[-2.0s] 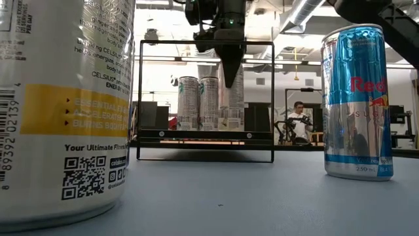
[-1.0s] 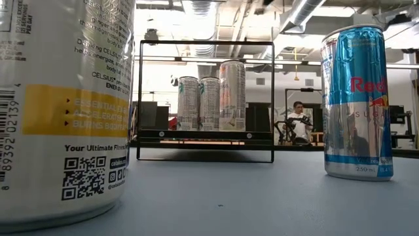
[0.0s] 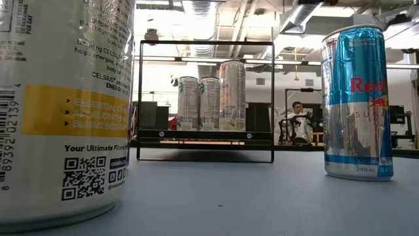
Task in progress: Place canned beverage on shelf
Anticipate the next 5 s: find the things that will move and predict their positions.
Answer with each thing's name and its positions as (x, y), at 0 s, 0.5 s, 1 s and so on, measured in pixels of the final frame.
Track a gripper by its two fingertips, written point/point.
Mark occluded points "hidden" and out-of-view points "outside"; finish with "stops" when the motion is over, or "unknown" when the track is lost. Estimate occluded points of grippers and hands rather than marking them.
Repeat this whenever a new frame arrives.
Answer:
robot's left gripper: outside outside outside (90, 0)/outside outside outside outside outside outside stops
robot's right gripper: outside/(296, 2) (273, 5)/(271, 27) (278, 3)/(270, 20) (265, 20)/(263, 38) (264, 29)/(265, 47) (258, 42)/(260, 57) (257, 33)/(260, 50) (254, 26)/(257, 44) (257, 35)/(260, 52) (258, 66)/(263, 76) (246, 75)/(248, 85)

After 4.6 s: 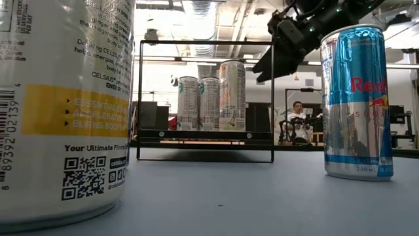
robot's right gripper: (253, 69)/(257, 78) (243, 79)/(246, 88) (242, 77)/(243, 86) (233, 81)/(233, 89) (229, 76)/(231, 85) (227, 77)/(233, 86) (225, 73)/(234, 82) (227, 76)/(237, 83) (227, 75)/(236, 83) (227, 78)/(236, 86) (224, 67)/(234, 76)

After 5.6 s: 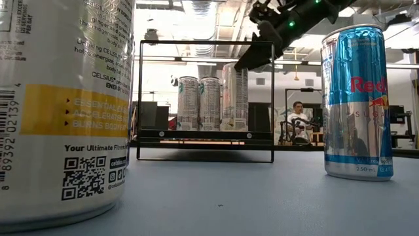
robot's right gripper: (235, 66)/(240, 69) (227, 44)/(235, 55) outside outside outside outside outside outside (284, 1)/(284, 10) (249, 42)/(247, 50) (233, 65)/(229, 70)

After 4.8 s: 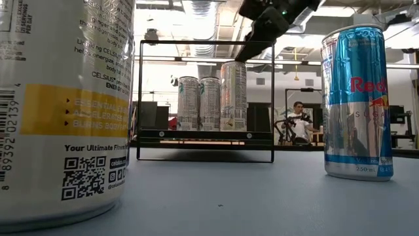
white Celsius can with orange print: (234, 98) (234, 98) (220, 90) (201, 88) (188, 92) (186, 98) stops
robot's right gripper: (238, 58)/(234, 63) (231, 74)/(226, 78) (219, 65)/(219, 71) (197, 60)/(202, 66) (183, 70)/(188, 74) (181, 72)/(187, 74) (179, 70)/(185, 75) (179, 71)/(186, 75) (179, 63)/(186, 68) (194, 9)/(197, 15) outside

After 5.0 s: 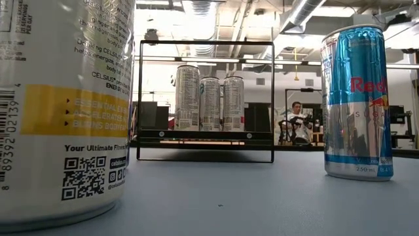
white Celsius can with yellow band: (63, 109) (63, 109) (63, 109) (63, 109) (63, 109) (63, 109) (64, 106) (65, 102) (120, 71) (174, 39) (228, 8)

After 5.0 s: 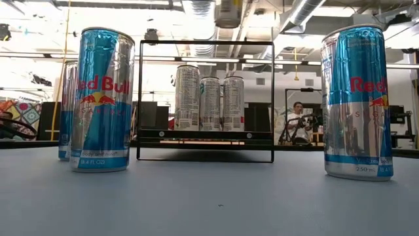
white Celsius can with yellow band: (228, 8) (223, 25) (218, 41) (220, 70) (218, 86) (219, 93) (219, 95) (217, 97) (215, 98) stops
robot's right gripper: outside outside outside/(200, 3) (222, 36)/(211, 40) (223, 57)/(212, 60) (222, 62)/(210, 65) (222, 66)/(210, 67) (221, 67)/(209, 68) (219, 71)/(207, 71) (216, 55)/(206, 58) (242, 50)/(244, 63)

